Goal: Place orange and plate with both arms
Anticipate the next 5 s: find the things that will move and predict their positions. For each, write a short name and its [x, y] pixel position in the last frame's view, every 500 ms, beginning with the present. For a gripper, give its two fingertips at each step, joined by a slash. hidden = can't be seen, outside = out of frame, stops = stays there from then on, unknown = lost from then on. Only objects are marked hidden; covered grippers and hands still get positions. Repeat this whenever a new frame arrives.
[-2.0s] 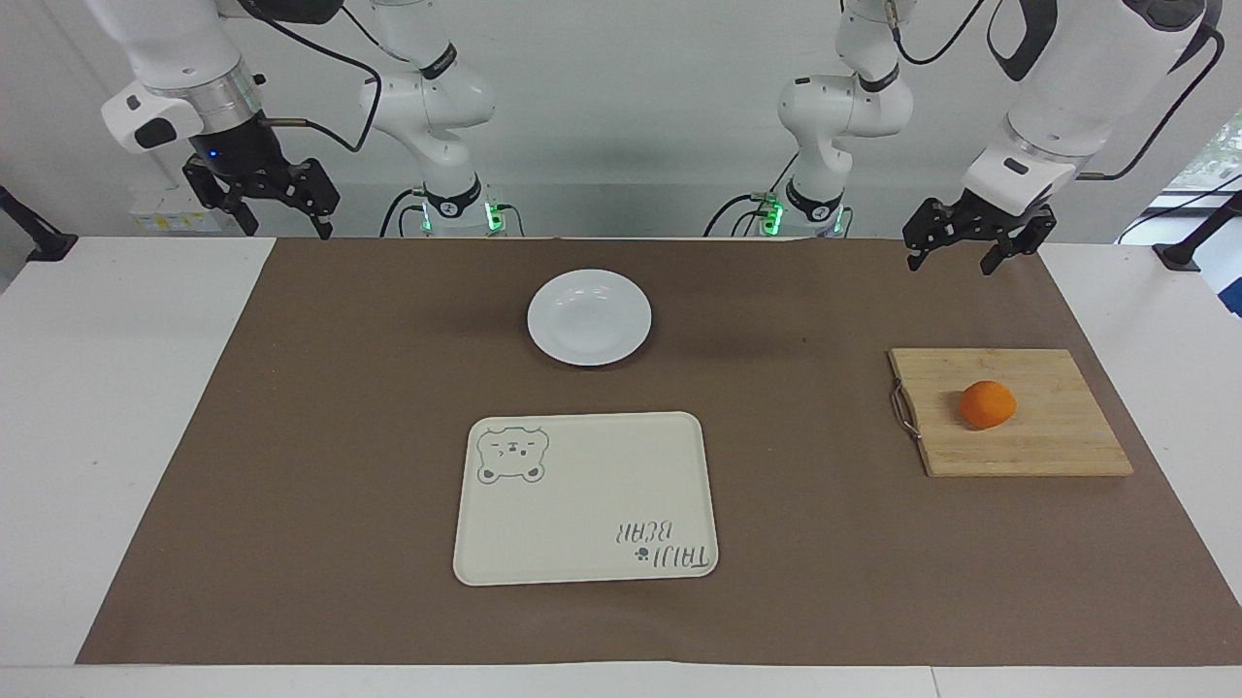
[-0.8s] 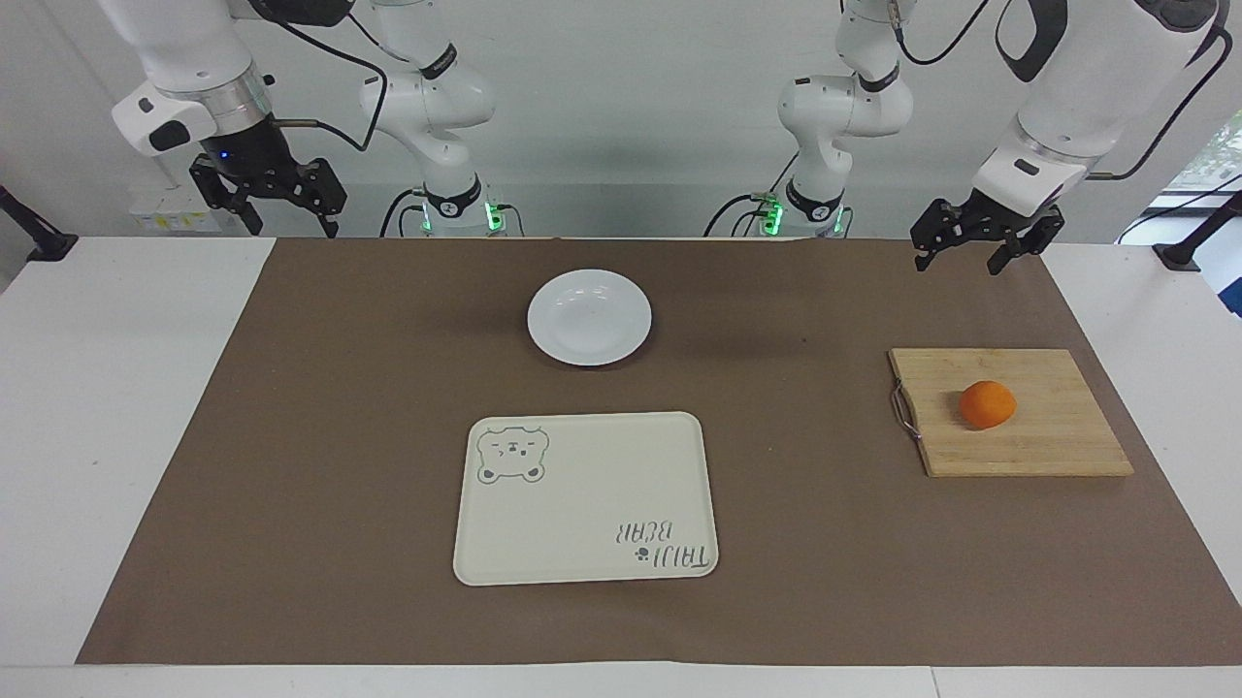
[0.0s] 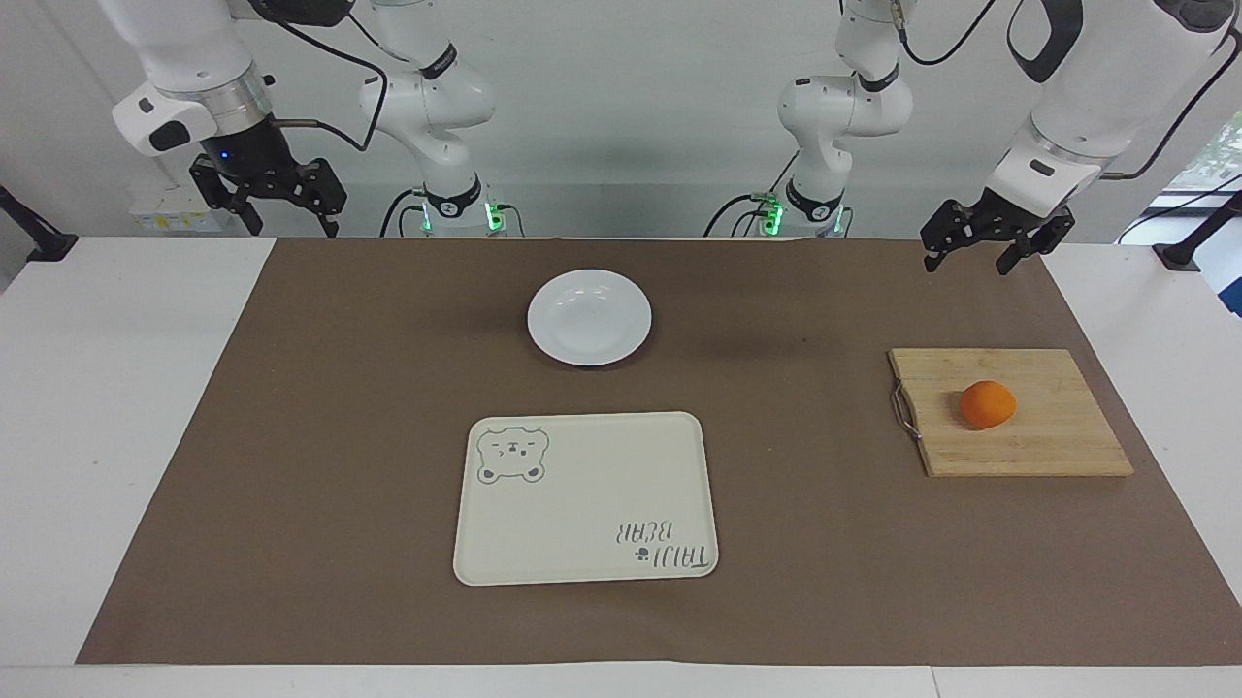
orange: [988, 403] [988, 403] [988, 403] [988, 403] [988, 403] [986, 405] [992, 405] [1019, 367] [1042, 308] [993, 295] [890, 285]
robot's left gripper: [934, 267]/[1001, 268] [960, 282]/[1028, 285] [1006, 320]/[1073, 327] [1001, 366]/[1063, 375] [967, 396]/[1022, 404] [956, 405]/[1009, 413] [964, 409]/[1007, 414] [988, 381]/[1034, 384] [1006, 312]/[1056, 314] [962, 299]/[1013, 299] [851, 295]/[902, 293]

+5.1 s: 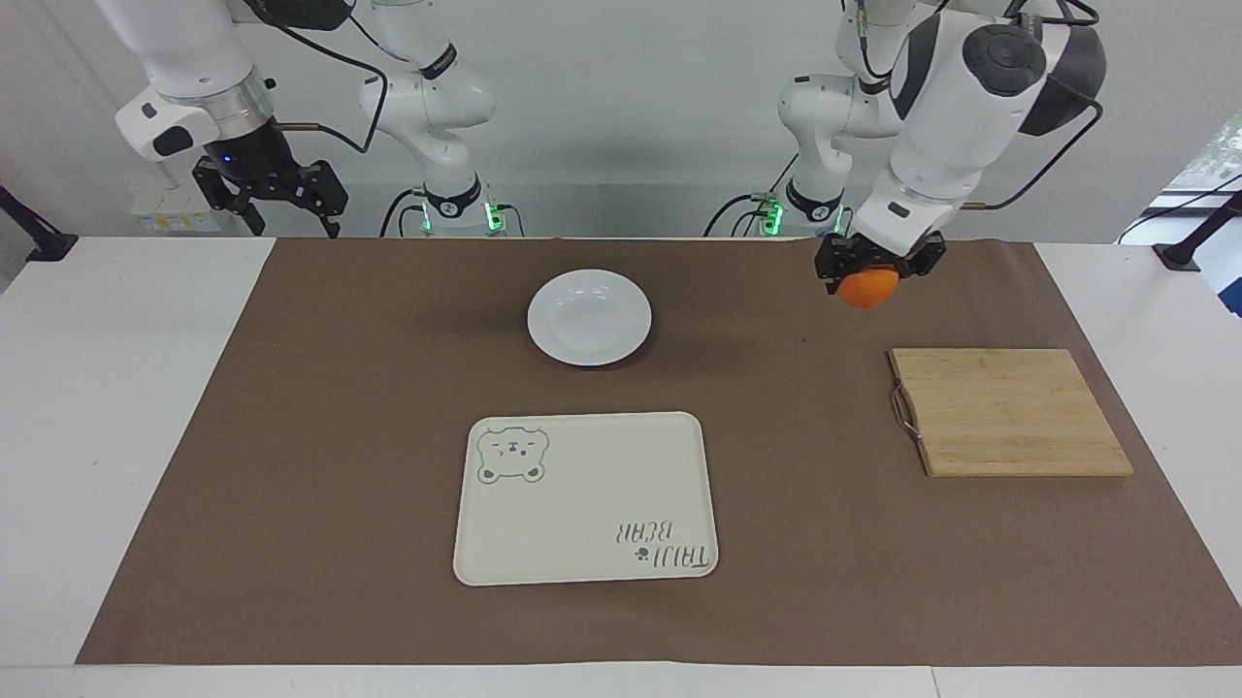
orange: [867, 283] [751, 274] [657, 296] [607, 311] [587, 316] stops
robot's left gripper: [829, 290]/[879, 288] [712, 277]/[759, 274] [631, 305]/[673, 301] [581, 328]/[619, 323] [564, 321]/[610, 315] [617, 315]/[668, 305] [731, 331]/[788, 324] [853, 333]/[915, 333] [916, 292]/[983, 296] [936, 277]/[1004, 280] [942, 285]/[1010, 288]
robot's right gripper: [262, 229]/[332, 233] [262, 229]/[332, 232] [262, 228]/[332, 232] [263, 229]/[333, 232] [266, 232]/[337, 229] [322, 261]/[382, 243] [386, 267]/[434, 241] [445, 296]/[481, 265] [486, 307]/[514, 276] [509, 314]/[532, 285] [526, 314]/[550, 287]

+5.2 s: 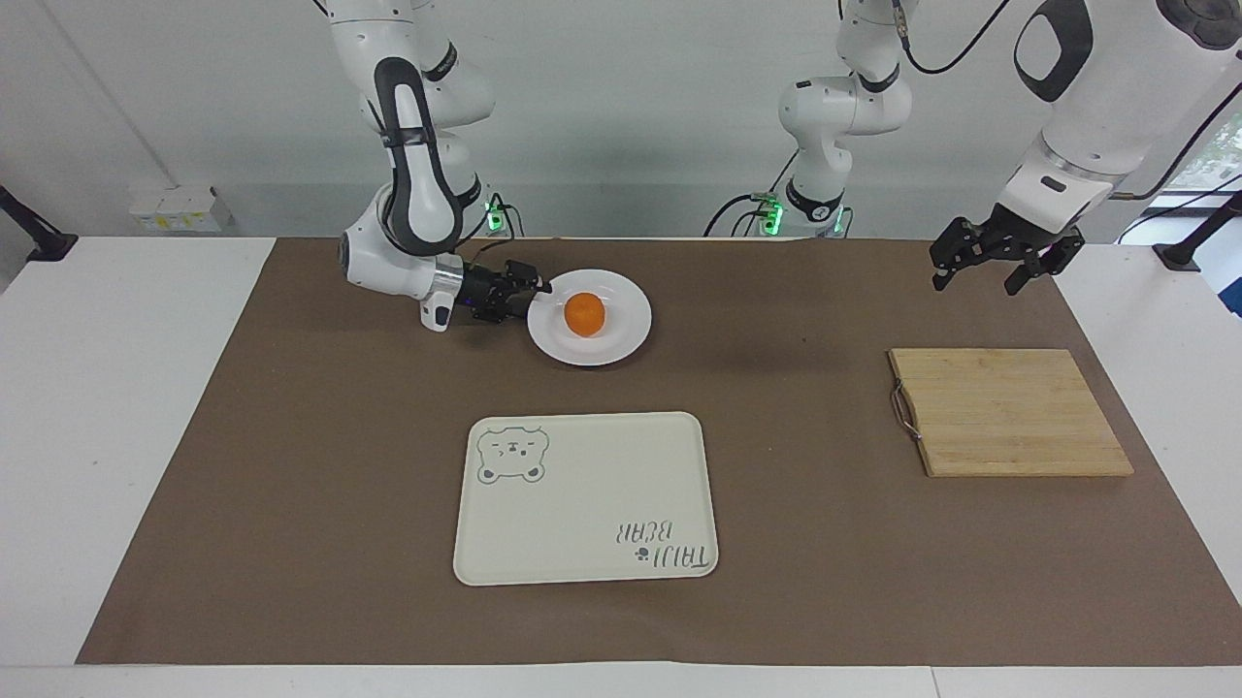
orange: [584, 314] [594, 306] [612, 299] [626, 306] [635, 320] [635, 358] [639, 419] [632, 468] [621, 511] [616, 506] [612, 500]
white plate: [590, 316] [593, 315] [597, 314] [600, 316] [604, 318] [614, 345] [621, 397] [613, 446] [600, 490] [595, 485] [591, 483]
robot's right gripper: [529, 313]/[550, 290] [542, 305]/[546, 301] [547, 303]/[548, 302] [552, 298]/[553, 297] [554, 298]/[555, 298] [566, 318]/[566, 317] [569, 362]/[570, 361] [556, 423]/[557, 423] [547, 445]/[549, 445] [545, 441]/[546, 441] [525, 441]/[541, 440]

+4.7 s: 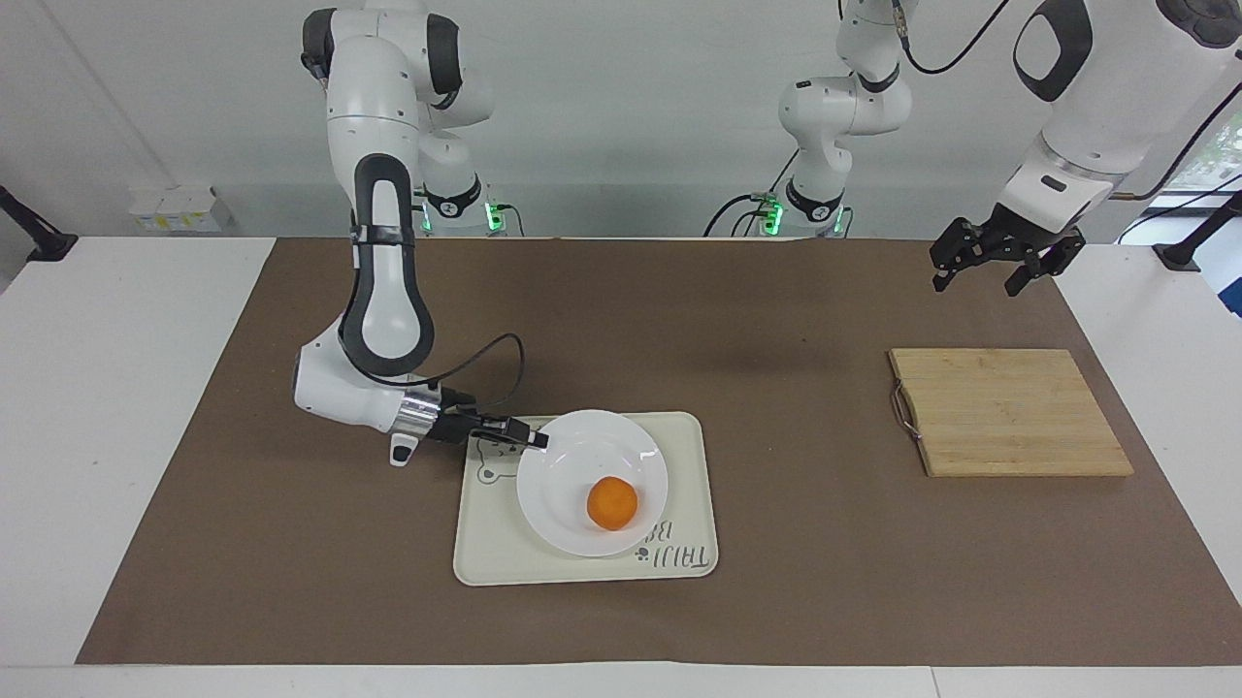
robot's left gripper: [943, 287]/[1011, 289] [943, 287]/[1011, 289] [943, 287]/[1011, 289] [943, 287]/[1011, 289] [961, 286]/[1028, 287] [970, 279]/[1038, 280] stops
robot's right gripper: [540, 443]/[544, 442] [503, 439]/[534, 436] [447, 429]/[493, 423] [367, 373]/[426, 368] [299, 308]/[365, 306] [273, 242]/[344, 240] [279, 230]/[349, 227] [245, 233]/[315, 231] [246, 227]/[319, 223] [246, 228]/[319, 225] [259, 228]/[332, 225]

